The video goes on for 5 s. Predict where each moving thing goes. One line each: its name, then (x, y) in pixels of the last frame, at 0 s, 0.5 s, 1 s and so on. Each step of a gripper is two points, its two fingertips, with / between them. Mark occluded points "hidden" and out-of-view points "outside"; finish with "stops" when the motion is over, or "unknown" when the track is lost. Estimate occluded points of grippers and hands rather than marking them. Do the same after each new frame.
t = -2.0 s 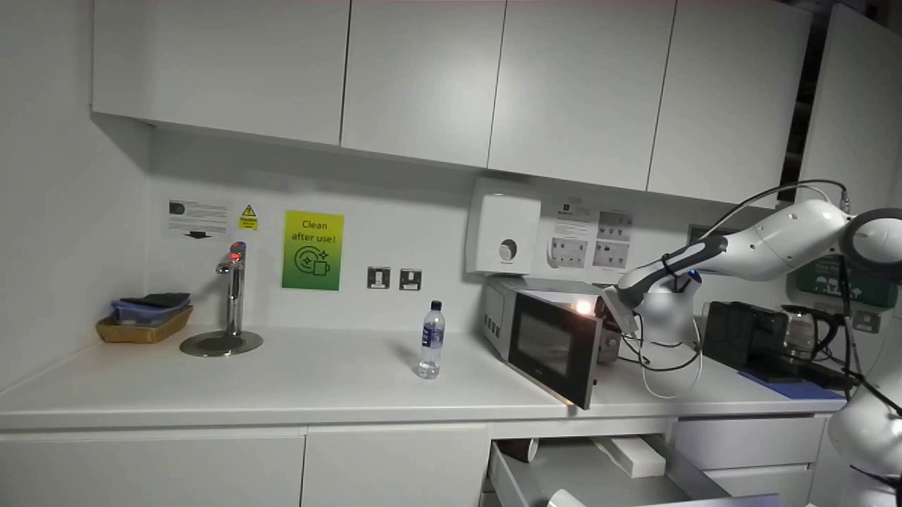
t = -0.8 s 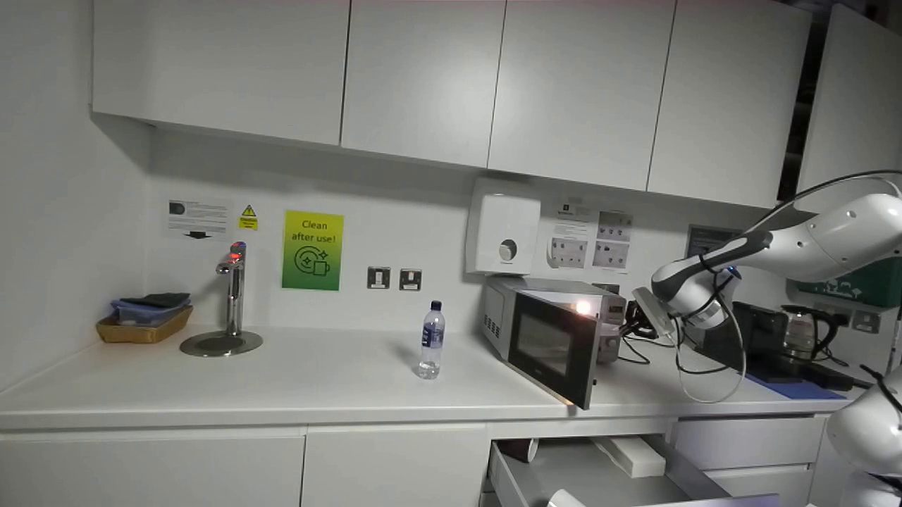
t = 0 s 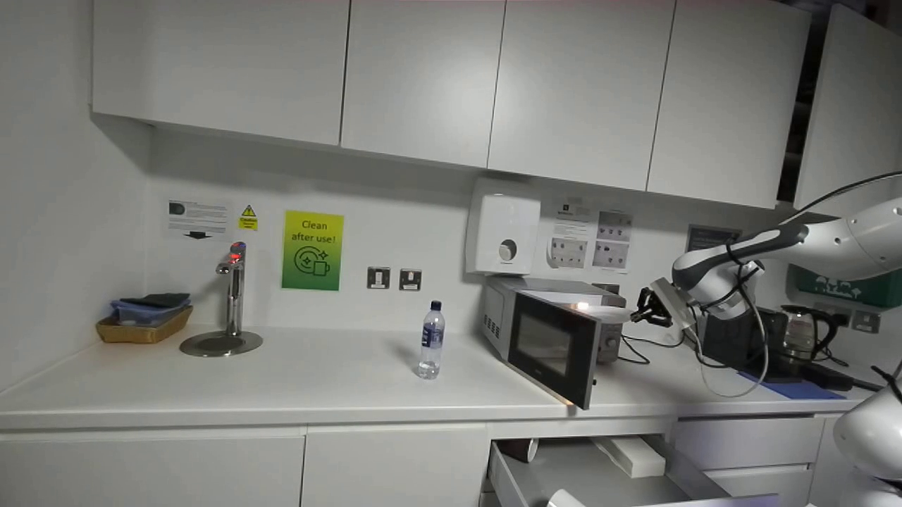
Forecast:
white plate: (603, 314) (603, 315) (610, 318) (621, 320) (631, 317) (642, 314) (654, 317) (657, 317) stops
gripper: (633, 320)/(632, 319) (632, 320)/(631, 319) (638, 324)/(638, 323) (649, 326)/(648, 325) (658, 323)/(658, 322) (673, 319)/(673, 318) (686, 322)/(685, 322) (693, 324)/(692, 323) stops

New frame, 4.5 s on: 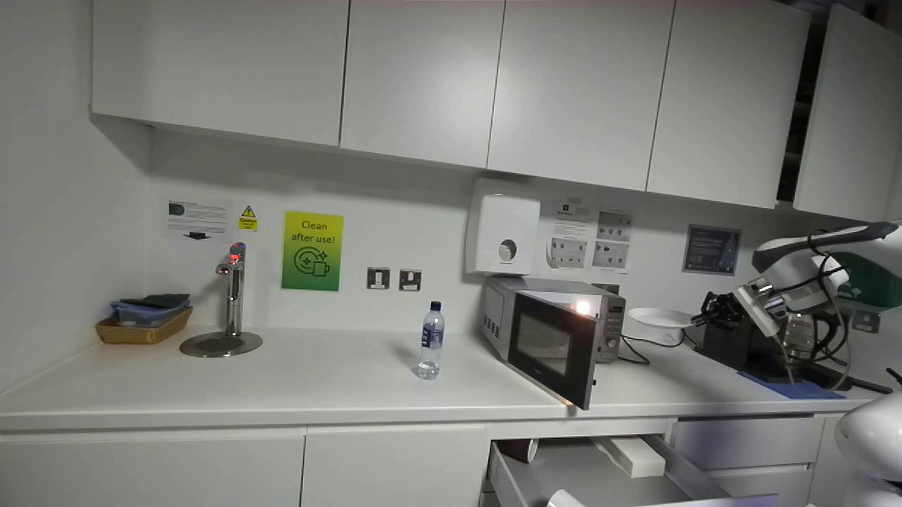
white plate: (661, 318) (663, 320) (665, 323) (669, 324) (668, 327) (668, 331) (668, 336) (668, 342) (667, 346) stops
gripper: (693, 324)/(692, 323) (693, 330)/(693, 329) (697, 330)/(697, 329) (701, 330)/(700, 329) (698, 333)/(698, 332) (697, 337)/(696, 336) (698, 342)/(698, 341) (698, 347)/(698, 346) (696, 351)/(695, 350) stops

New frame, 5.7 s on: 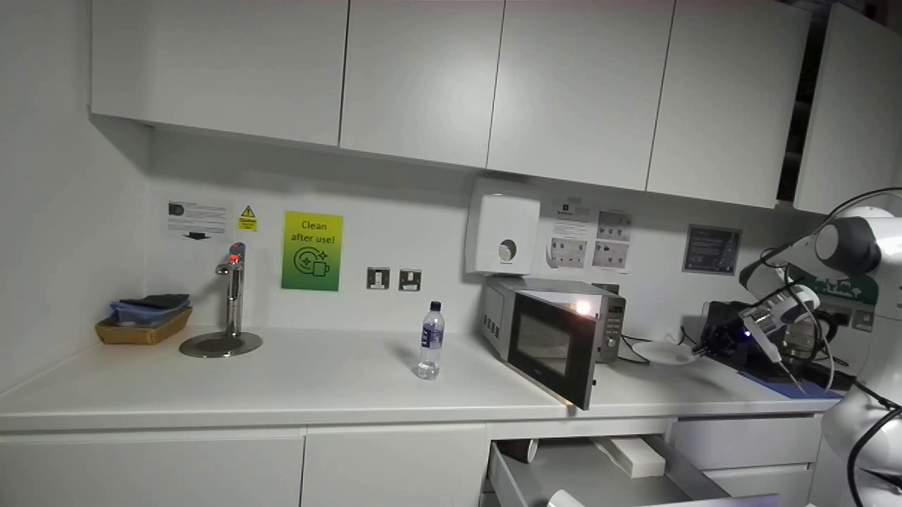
white plate: (665, 352) (665, 358) (668, 362) (669, 364) (670, 367) stops
gripper: (694, 357)/(693, 356) (694, 363)/(693, 362) (697, 366)/(696, 365) (698, 370)/(698, 369) (697, 371)/(697, 370) (700, 374)/(700, 373) stops

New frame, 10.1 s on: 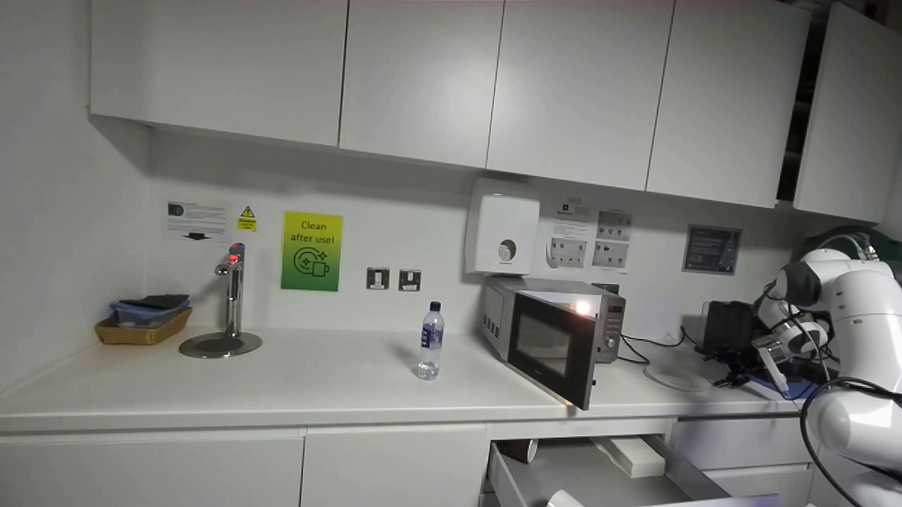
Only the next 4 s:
gripper: (716, 386)/(703, 365) (717, 383)/(704, 363) (717, 374)/(705, 354) (713, 362)/(701, 343) (706, 355)/(694, 337) (697, 352)/(686, 336) (689, 352)/(680, 340) (684, 356)/(675, 350) (682, 359)/(672, 355)

